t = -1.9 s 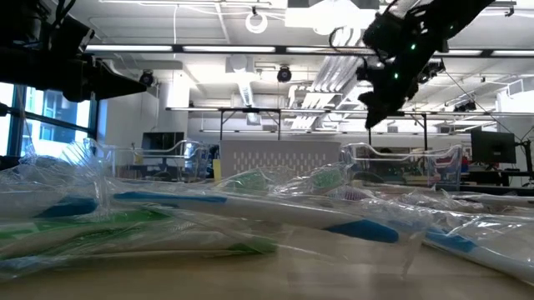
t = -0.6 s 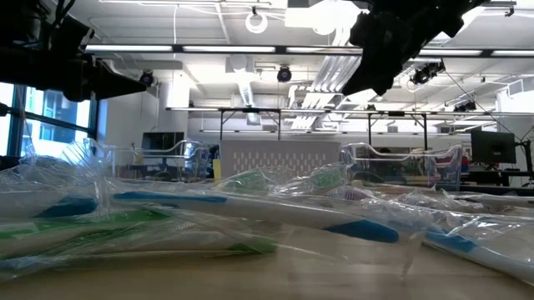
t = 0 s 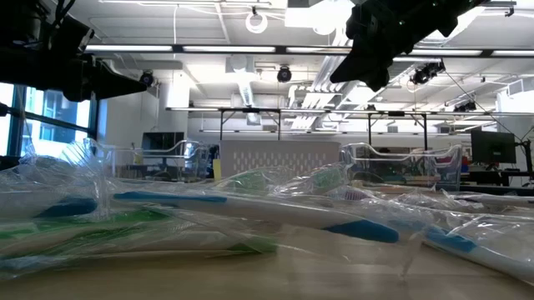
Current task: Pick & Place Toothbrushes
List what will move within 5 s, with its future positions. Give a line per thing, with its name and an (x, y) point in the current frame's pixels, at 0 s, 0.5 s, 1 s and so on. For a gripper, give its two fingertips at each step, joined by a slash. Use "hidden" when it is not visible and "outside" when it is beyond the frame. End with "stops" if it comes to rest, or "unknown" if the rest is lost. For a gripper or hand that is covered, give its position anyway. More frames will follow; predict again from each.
robot's right gripper: (333, 78)/(333, 79) (319, 72)/(319, 72) (308, 84)/(308, 84) (302, 68)/(302, 68) (345, 71)/(345, 71) (455, 115)/(455, 115) outside outside outside outside outside

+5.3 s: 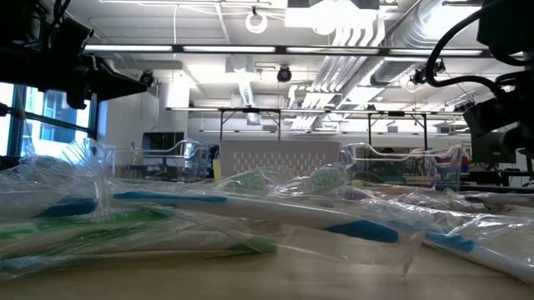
wrapped purple toothbrush: (519, 200) (514, 197) (507, 148) (436, 109) (341, 63) (310, 56) (296, 52) (293, 48) stops
robot's left gripper: (146, 91)/(146, 91) (146, 92)/(146, 92) (146, 91)/(146, 91) (146, 88)/(146, 88) (148, 59)/(148, 59) (180, 63)/(180, 63) (221, 49)/(221, 49) (241, 46)/(241, 45) (269, 29)/(268, 26) (281, 26)/(280, 23) (286, 34)/(286, 31)
robot's right gripper: outside outside outside (435, 114)/(435, 115) (344, 75)/(344, 75) (312, 69)/(312, 69) (295, 66)/(296, 66) stops

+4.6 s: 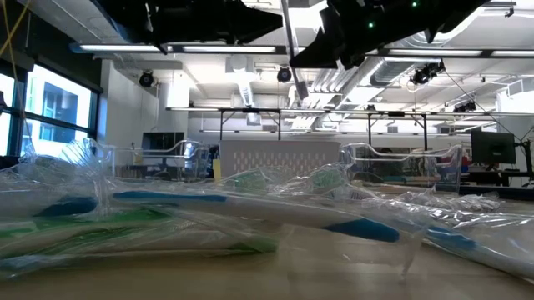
wrapped purple toothbrush: (293, 48) (293, 48) (293, 49) (293, 49) (293, 49) (290, 50) (290, 50) (278, 63) (259, 86) (262, 97) (266, 107)
robot's left gripper: (282, 26)/(281, 22) (287, 31)/(288, 27) (291, 27)/(292, 23) (295, 29)/(295, 24) (295, 27)/(295, 26) (295, 27)/(295, 26) (295, 27)/(295, 27) (291, 31)/(291, 31) (266, 68)/(266, 68) (258, 73)/(258, 73) (265, 93)/(265, 93)
robot's right gripper: (295, 63)/(295, 63) (295, 64)/(295, 64) (295, 65)/(295, 65) (295, 65)/(295, 65) (295, 65)/(295, 65) (295, 65)/(295, 65) (294, 61)/(297, 62) (317, 42)/(321, 48) (339, 59)/(340, 62) (353, 83)/(353, 83) (350, 90)/(350, 90)

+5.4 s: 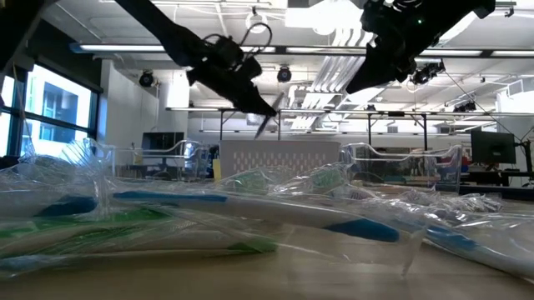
wrapped purple toothbrush: (269, 116) (271, 123) (273, 137) (273, 140) hidden hidden hidden hidden hidden hidden hidden
robot's left gripper: (275, 115)/(275, 114) (275, 125)/(276, 125) (277, 139)/(277, 139) (274, 144)/(275, 143) (278, 144)/(278, 143) (288, 126)/(288, 126) (266, 102)/(266, 102) (239, 72)/(239, 72) (260, 52)/(260, 52) (223, 34)/(223, 34) (174, 19)/(174, 19)

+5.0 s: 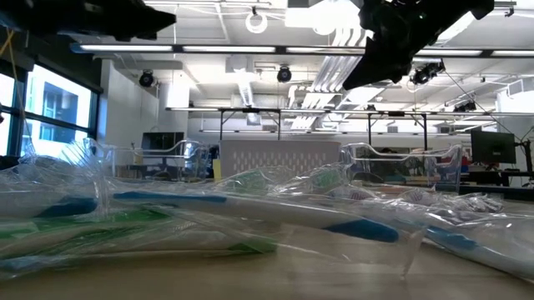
robot's left gripper: (174, 19)/(174, 19) (166, 14)/(166, 14) (166, 14)/(166, 14) (166, 14)/(166, 14) (158, 31)/(158, 31) (156, 34)/(156, 34) (150, 30)/(150, 30) (153, 15)/(153, 15) (139, 24)/(139, 24) (103, 42)/(103, 42) (91, 40)/(91, 40)
robot's right gripper: (347, 86)/(347, 86) (347, 86)/(347, 86) (347, 86)/(347, 86) (347, 85)/(347, 85) (346, 83)/(346, 83) (342, 77)/(342, 77) stops

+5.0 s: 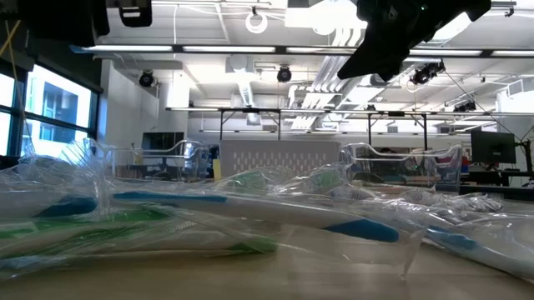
wrapped white toothbrush: hidden hidden hidden hidden hidden hidden hidden (108, 138) (186, 104) (246, 83) (274, 76)
robot's left gripper: (91, 40)/(91, 40) (91, 93)/(68, 94) (73, 141)/(32, 142) (70, 174)/(28, 176) (68, 186)/(27, 188) (46, 185)/(35, 186) (54, 185)/(47, 185) (107, 135)/(102, 135) (177, 98)/(174, 98) (233, 89)/(232, 90) (250, 84)/(250, 84)
robot's right gripper: (341, 75)/(341, 75) (342, 76)/(342, 76) (343, 77)/(343, 77) (343, 78)/(343, 78) (345, 80)/(345, 80) (345, 80)/(345, 80) (345, 80)/(345, 80) (348, 82)/(348, 83) (350, 82)/(350, 82) (365, 84)/(365, 84) (364, 84)/(364, 84)

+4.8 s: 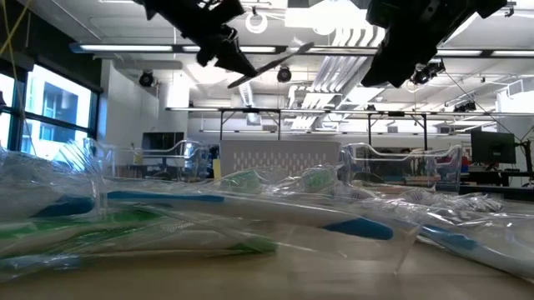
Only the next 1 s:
wrapped white toothbrush: (271, 65) (279, 91) (287, 118)
robot's left gripper: (255, 75)/(254, 75) (258, 106)/(259, 106) (278, 122)/(279, 122)

